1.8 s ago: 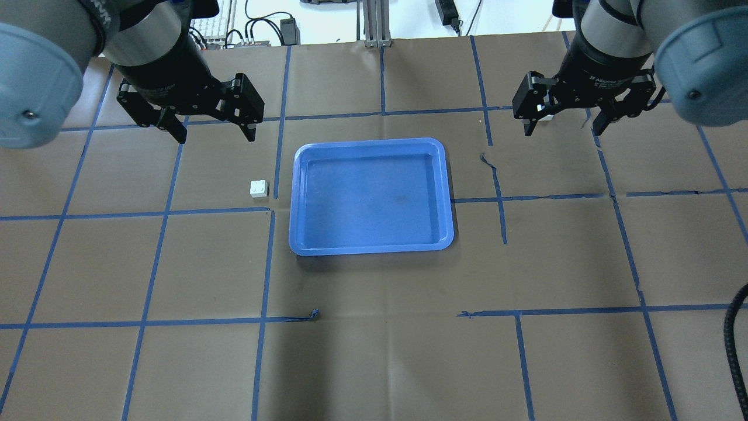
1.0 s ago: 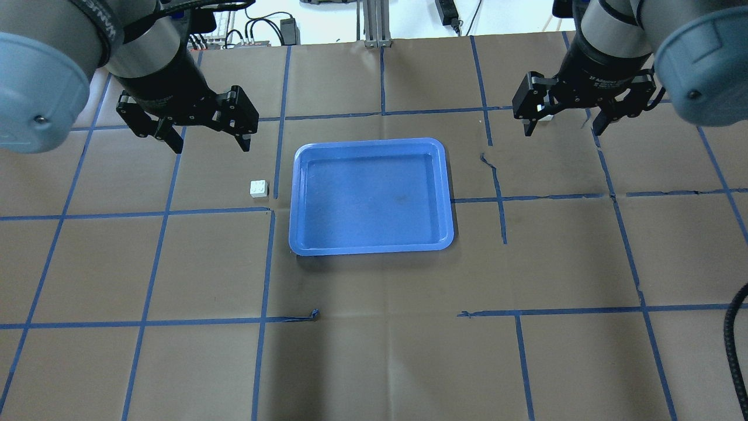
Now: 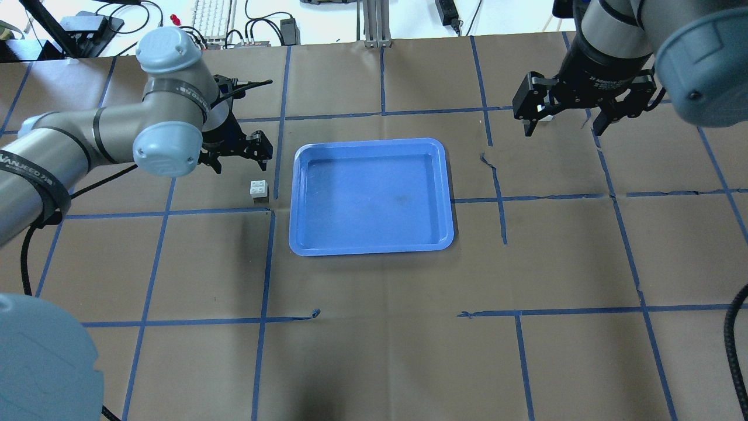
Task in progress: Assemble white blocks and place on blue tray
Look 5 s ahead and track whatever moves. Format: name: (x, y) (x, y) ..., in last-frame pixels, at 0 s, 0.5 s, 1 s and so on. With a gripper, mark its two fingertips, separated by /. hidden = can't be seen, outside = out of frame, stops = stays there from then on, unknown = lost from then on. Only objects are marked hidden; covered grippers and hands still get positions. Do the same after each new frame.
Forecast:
small white block: (258, 188) (258, 188) (263, 184) (269, 177) (276, 170) hidden (352, 195) (363, 208) stops
robot's left gripper: (220, 168)/(261, 164) (234, 186)/(272, 183) (241, 190)/(269, 188) (247, 183)/(262, 182) (272, 167)/(286, 173) (320, 176)/(325, 189) (352, 191)/(352, 205) (364, 200)/(364, 214) (363, 191)/(362, 224) (355, 166)/(354, 208) (337, 159)/(339, 205)
robot's right gripper: (529, 131)/(592, 131) (529, 131)/(592, 131) (529, 131)/(592, 131) (530, 130)/(593, 130) (540, 129)/(597, 111) (556, 132)/(590, 91) (599, 134)/(599, 86) (623, 105)/(606, 63) (616, 99)/(601, 62) (586, 113)/(577, 79) (567, 123)/(560, 90)

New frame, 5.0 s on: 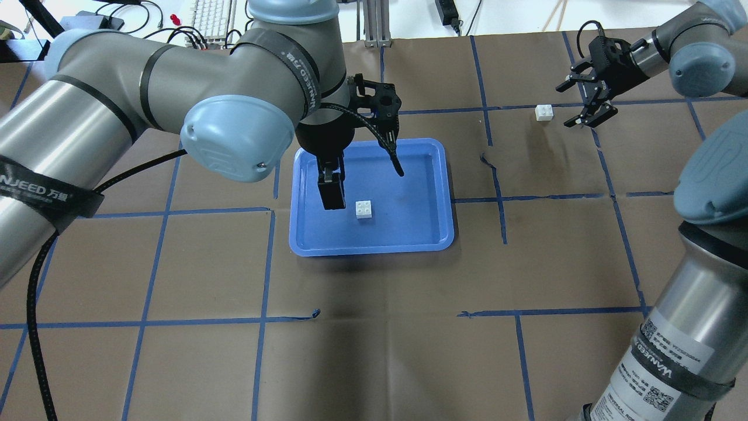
small white block: (543, 112) (543, 112) (543, 112) (545, 110) (542, 102) (522, 94) (477, 120) (426, 156) (399, 183) (388, 198) (383, 203)
robot's left gripper: (337, 159)/(339, 205) (302, 165)/(327, 206) (230, 145)/(278, 169) (194, 129)/(253, 132) (190, 126)/(251, 114) stops
robot's right gripper: (567, 123)/(560, 90) (559, 126)/(552, 94) (553, 128)/(547, 99) (548, 122)/(545, 107) (549, 107)/(546, 95) (522, 100)/(519, 87) (474, 135)/(471, 121) (425, 162)/(424, 148) (400, 193)/(400, 179) (388, 208)/(389, 193) (386, 211)/(386, 197)

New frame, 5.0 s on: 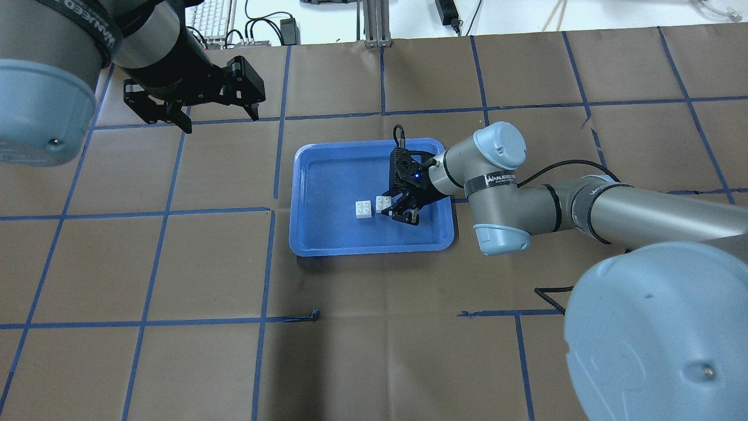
robot's right gripper: (386, 211)/(386, 197) (385, 212)/(385, 198) (382, 213)/(383, 198) (379, 215)/(380, 201) (379, 216)/(380, 201) (376, 218)/(377, 204) (375, 218)/(376, 204) (375, 218)/(375, 203) (375, 219)/(376, 203) (375, 221)/(376, 201) (375, 214)/(379, 184)

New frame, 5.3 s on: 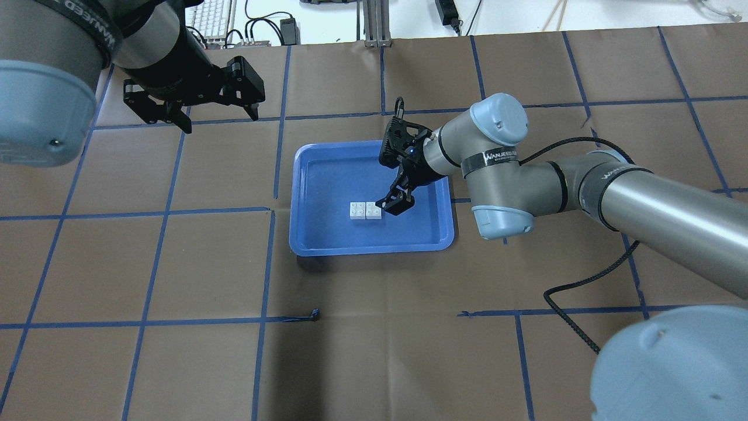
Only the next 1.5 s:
robot's right gripper: (381, 204)/(390, 168) (418, 189)/(438, 156) (485, 150)/(526, 127) (516, 130)/(575, 122)

